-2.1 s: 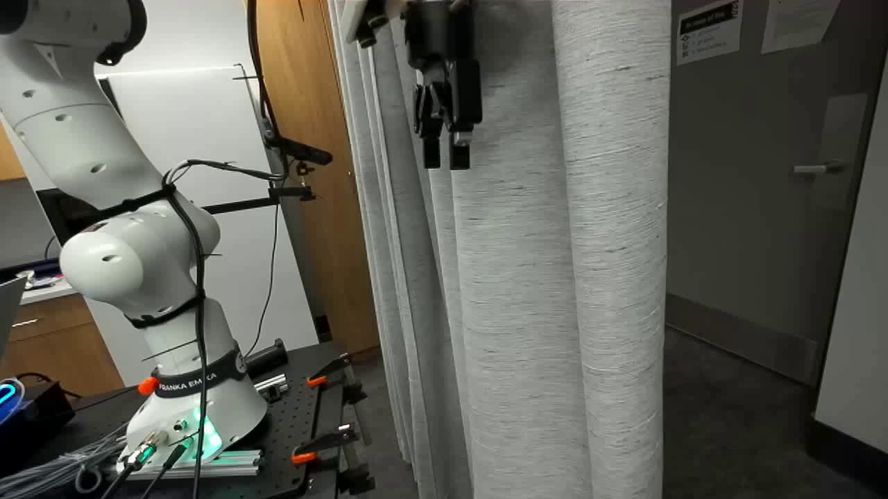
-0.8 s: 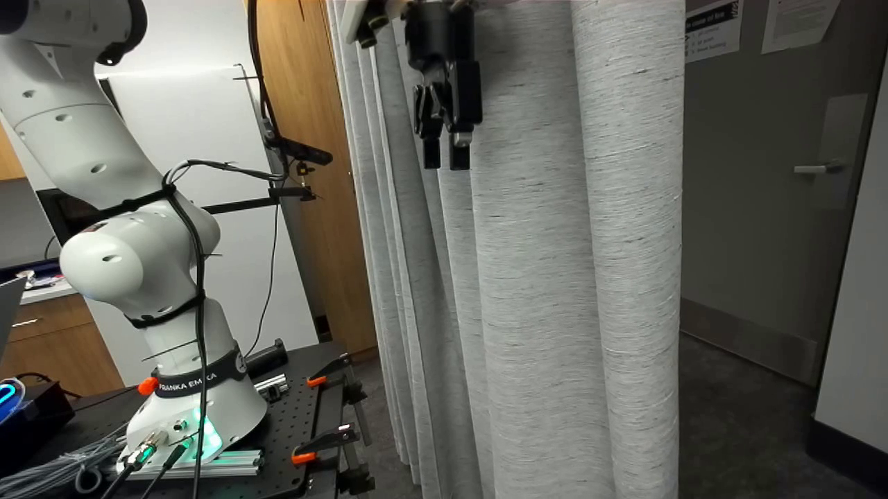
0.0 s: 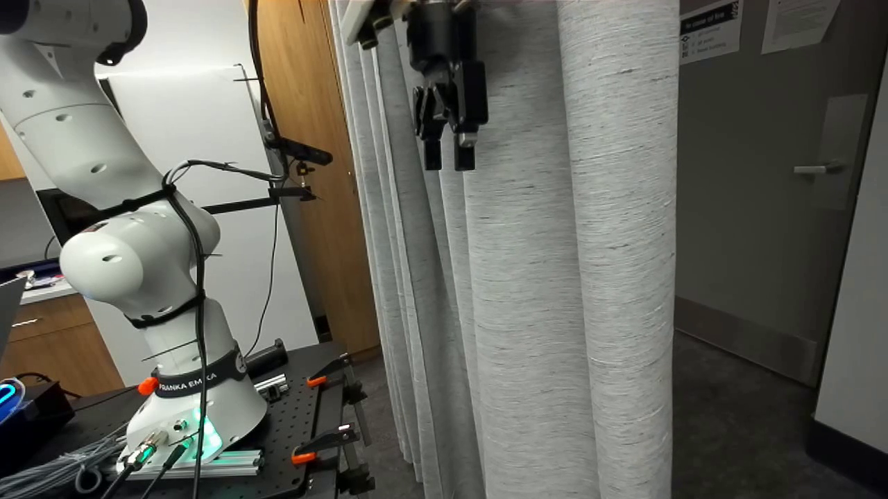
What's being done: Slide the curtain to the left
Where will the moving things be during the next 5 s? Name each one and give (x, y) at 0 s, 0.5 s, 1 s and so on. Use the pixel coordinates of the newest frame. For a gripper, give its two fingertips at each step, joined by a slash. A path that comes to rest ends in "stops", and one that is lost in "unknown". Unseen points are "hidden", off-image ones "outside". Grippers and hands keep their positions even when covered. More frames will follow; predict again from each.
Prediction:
gripper: (464, 170)/(435, 170) (464, 170)/(435, 170) (504, 142)/(472, 151) (574, 45)/(534, 82) outside outside outside outside outside outside outside

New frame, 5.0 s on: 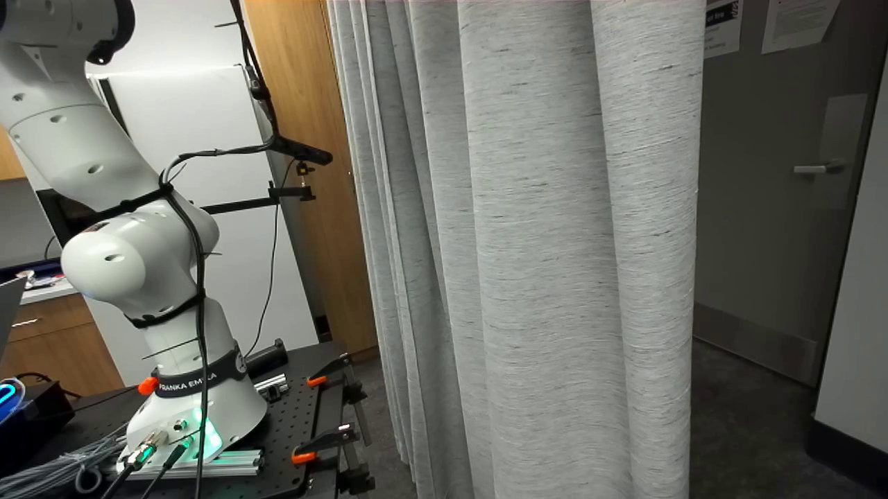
light grey curtain: (530, 238) (512, 243) (493, 247) (466, 248) (441, 250) (426, 257) (414, 259) (405, 254) (403, 250) (438, 252) (473, 254)
gripper: outside outside outside outside (429, 7)/(428, 7) (409, 16)/(409, 16) (392, 23)/(392, 23) (374, 27)/(373, 27) (392, 27)/(392, 28) (439, 24)/(438, 24) (464, 18)/(464, 19)

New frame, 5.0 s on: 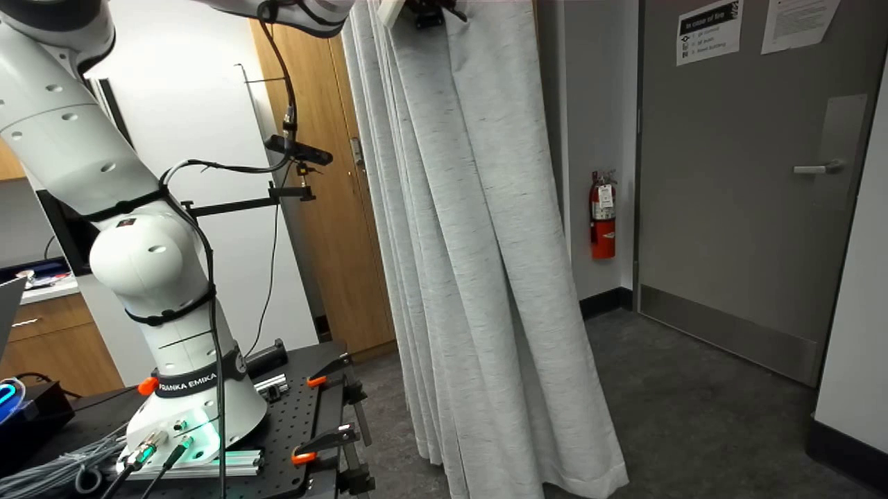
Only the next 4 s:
light grey curtain: (473, 254) (470, 253) (455, 250) (449, 249) (457, 249) (474, 249) (482, 249) (476, 249) (464, 247)
gripper: (464, 18)/(464, 19) (467, 17)/(467, 18) (467, 17)/(467, 18) (468, 9)/(467, 10) (479, 2)/(468, 21) outside/(478, 16) outside outside outside

